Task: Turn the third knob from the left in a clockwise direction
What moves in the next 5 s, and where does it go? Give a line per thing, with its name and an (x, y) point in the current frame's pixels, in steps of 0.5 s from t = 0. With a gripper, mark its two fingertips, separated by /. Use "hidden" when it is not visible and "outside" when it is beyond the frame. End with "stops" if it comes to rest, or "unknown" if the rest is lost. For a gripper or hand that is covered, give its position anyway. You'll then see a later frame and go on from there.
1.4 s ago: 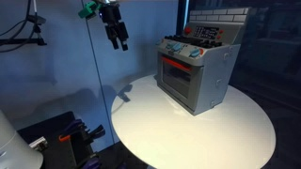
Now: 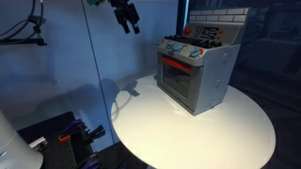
gripper: (138, 34)/(129, 34) (151, 24)/(142, 24) (165, 21)/(157, 22) (170, 24)/(162, 23) (171, 27)/(164, 26) (176, 39)/(168, 36) (176, 47)/(168, 43) (180, 46)/(172, 43) (181, 47)/(174, 45) stops

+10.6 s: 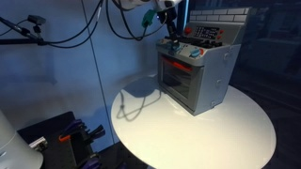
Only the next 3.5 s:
gripper: (178, 46)/(177, 45) (177, 46)/(177, 45) (177, 46)/(177, 45) (179, 44)/(180, 41) (174, 43)/(177, 34) (165, 41)/(168, 33) (153, 39)/(156, 35) (140, 37)/(141, 36)

